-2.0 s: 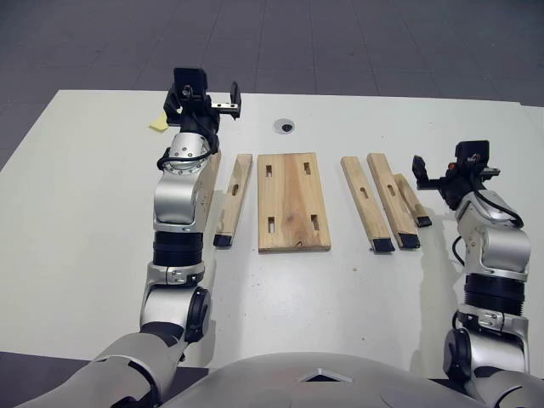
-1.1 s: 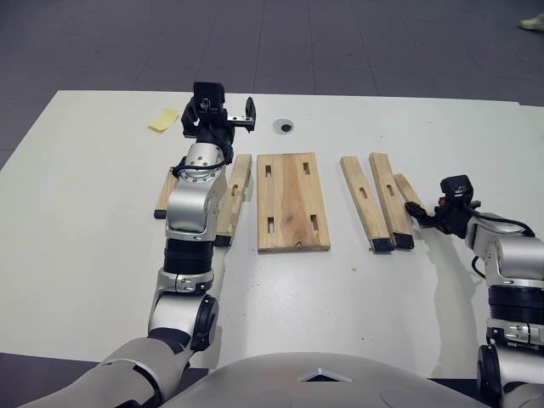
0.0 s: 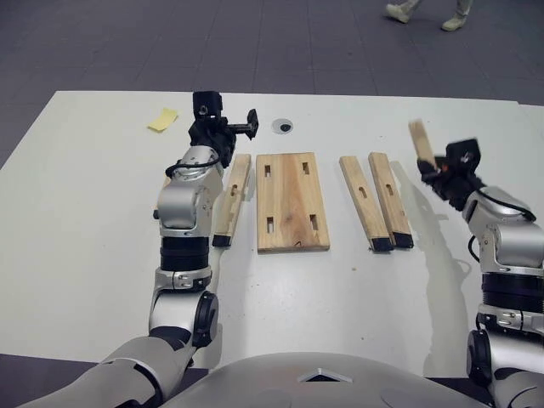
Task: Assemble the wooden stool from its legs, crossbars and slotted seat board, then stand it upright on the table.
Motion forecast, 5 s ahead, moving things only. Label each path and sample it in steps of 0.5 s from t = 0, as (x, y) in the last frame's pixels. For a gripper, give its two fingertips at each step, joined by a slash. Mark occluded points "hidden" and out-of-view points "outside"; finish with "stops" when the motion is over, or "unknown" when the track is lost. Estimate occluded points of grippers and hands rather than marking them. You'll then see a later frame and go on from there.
short wooden crossbar: (423, 149) (396, 61) (362, 76) (355, 89) (355, 89) (356, 89) (174, 104) (183, 159) (186, 155) (182, 162) (184, 163)
left gripper: (198, 114)/(253, 109) (338, 43)/(363, 31) (361, 57)/(386, 50) (357, 50)/(382, 43) (354, 48)/(364, 48) (353, 45)/(363, 44) (153, 75)/(167, 71) (166, 133)/(176, 129) (168, 129)/(178, 125) (163, 138)/(173, 134) (168, 139)/(178, 136)
right gripper: (419, 160)/(436, 157) (388, 83)/(409, 75) (356, 100)/(378, 90) (348, 110)/(369, 99) (347, 111)/(367, 100) (344, 139)/(371, 124) (409, 127)/(472, 129) (398, 116)/(463, 122) (394, 119)/(459, 125) stops

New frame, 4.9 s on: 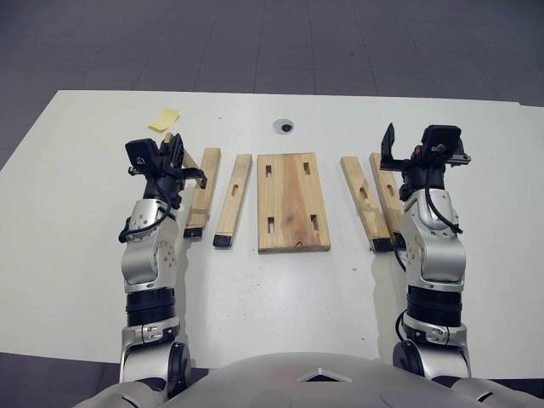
slotted wooden leg with black tip: (202, 192) (199, 198) (199, 199) (198, 199) (196, 199) stops
left gripper: (168, 137)/(178, 133) (169, 146)/(179, 143) (172, 149)/(182, 146) (172, 147)/(185, 144) (163, 144)/(193, 142) (146, 123)/(194, 122) (109, 55)/(177, 51) (119, 81)/(185, 79) (133, 104)/(197, 101) (138, 104)/(202, 102) (142, 107)/(206, 105)
right gripper: (391, 122)/(456, 128) (392, 120)/(459, 126) (390, 115)/(459, 120) (388, 102)/(457, 107) (387, 100)/(456, 104) (387, 98)/(454, 102) (385, 98)/(452, 103) (383, 100)/(449, 106) (384, 102)/(450, 107) (388, 106)/(453, 111) (388, 107)/(453, 113)

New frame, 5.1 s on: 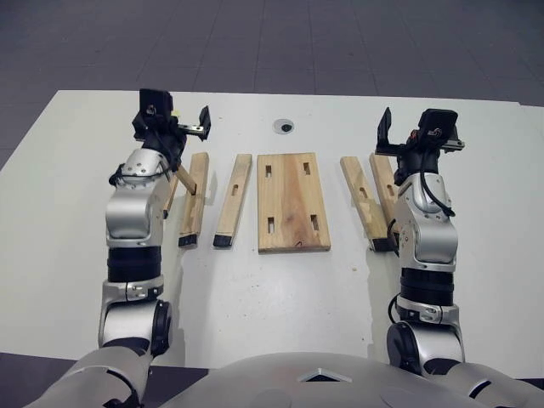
short wooden crossbar: (179, 168) (142, 196) (142, 196) (142, 196) (137, 159) (132, 113) (134, 76) (168, 71) (201, 67) (218, 62) (215, 57)
slotted wooden leg with black tip: (194, 200) (175, 197) (175, 197) (175, 197) (178, 165) (182, 125) (190, 94) (219, 96) (247, 99) (261, 98) (259, 96)
left gripper: (143, 108)/(207, 105) (143, 112)/(205, 110) (151, 172)/(203, 180) (149, 214)/(195, 216) (154, 194)/(190, 196) (161, 160)/(186, 164) (171, 132)/(187, 139) (194, 131)/(209, 143) (217, 130)/(231, 146) (230, 127)/(243, 146) (224, 123)/(237, 143)
right gripper: (388, 107)/(452, 113) (388, 110)/(451, 116) (394, 120)/(456, 127) (397, 126)/(460, 133) (376, 102)/(435, 115) (349, 72)/(402, 93) (324, 45)/(372, 73) (305, 30)/(351, 62) (287, 16)/(331, 51) (275, 17)/(311, 44) (272, 33)/(294, 49)

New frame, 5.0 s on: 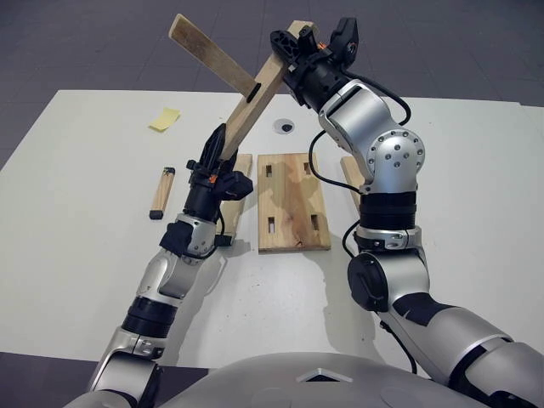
short wooden crossbar: (215, 57) (223, 55) (278, 53) (340, 43) (329, 67) (337, 94) (343, 142) (332, 147) (321, 152) (314, 157) (306, 160)
slotted wooden leg with black tip: (259, 96) (269, 95) (320, 82) (380, 70) (369, 90) (378, 113) (381, 155) (374, 152) (367, 149) (362, 149) (352, 149)
wooden seat board with four slots: (292, 201) (292, 201) (292, 201) (292, 197) (295, 186) (297, 176) stops
left gripper: (224, 123)/(237, 143) (227, 121)/(241, 142) (246, 137)/(266, 178) (279, 181)/(285, 226) (287, 184)/(287, 226) (262, 122)/(287, 166) (112, 95)/(171, 86) (135, 103)/(193, 96) (157, 111)/(215, 105) (170, 117)/(227, 112) (180, 122)/(237, 118)
right gripper: (272, 33)/(294, 49) (282, 31)/(304, 48) (343, 19)/(366, 33) (411, 11)/(434, 22) (396, 36)/(419, 48) (404, 62)/(427, 74) (404, 113)/(424, 124) (391, 110)/(413, 120) (378, 106)/(402, 116) (367, 107)/(393, 117) (352, 110)/(379, 117)

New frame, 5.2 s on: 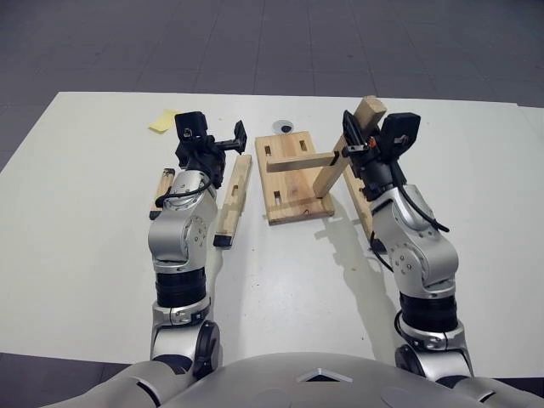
short wooden crossbar: (303, 161) (307, 165) (311, 163) (315, 164) (320, 164) (324, 165) stops
slotted wooden leg with black tip: (348, 149) (353, 152) (358, 151) (362, 149) (365, 148) (369, 146) stops
slotted wooden leg with black tip: hidden hidden hidden hidden hidden (391, 201) (396, 200) (401, 200) (401, 119) (400, 39) (398, 7)
left gripper: (184, 124)/(241, 120) (189, 119)/(246, 116) (196, 120)/(255, 116) (195, 120)/(253, 116) (191, 121)/(248, 116) (188, 121)/(243, 116) (184, 128)/(238, 121) (181, 136)/(233, 127) outside outside outside
right gripper: (346, 110)/(373, 117) (353, 117)/(380, 125) (347, 131)/(379, 137) (355, 152)/(392, 153) (367, 172)/(409, 170) (378, 193)/(427, 187) (386, 200)/(423, 195) (392, 204)/(414, 201) (386, 130)/(420, 118) (381, 55)/(425, 36) (379, 37)/(426, 14)

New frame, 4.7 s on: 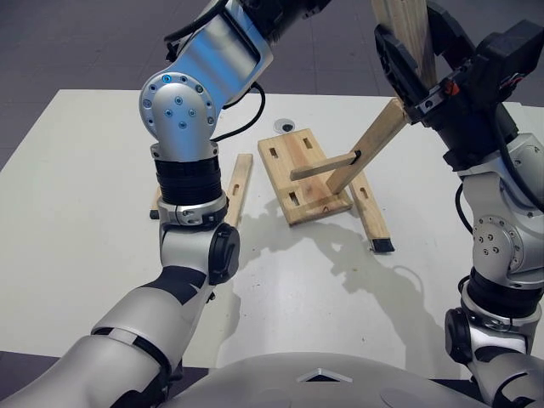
short wooden crossbar: (325, 165) (325, 165) (325, 165) (325, 165) (322, 165) (309, 164) (296, 164) (286, 163) stops
slotted wooden leg with black tip: (370, 146) (370, 146) (370, 146) (370, 146) (367, 147) (355, 149) (344, 152) (334, 154) (334, 154) (334, 155) (331, 159)
wooden seat board with four slots: (303, 177) (303, 177) (303, 177) (303, 177) (301, 177) (295, 175) (289, 174) stops
slotted wooden leg with black tip: (400, 7) (397, 7) (379, 12) (303, 21) (227, 91) (226, 112) (224, 133) (222, 150) (218, 151) (214, 151) (220, 147)
left gripper: outside outside outside outside (188, 47)/(210, 39) (187, 71)/(207, 63) (186, 95)/(204, 88) (183, 114)/(200, 107) (177, 115)/(193, 109) (173, 117)/(189, 110) (185, 111)/(203, 105)
right gripper: (378, 25)/(428, 3) (379, 45)/(424, 22) (387, 48)/(431, 29) (422, 53)/(469, 39) (370, 166)/(415, 141) (354, 173)/(396, 146) (338, 180)/(377, 152) (326, 185)/(364, 156) (331, 182)/(370, 155) (335, 177)/(377, 150) (354, 141)/(409, 114)

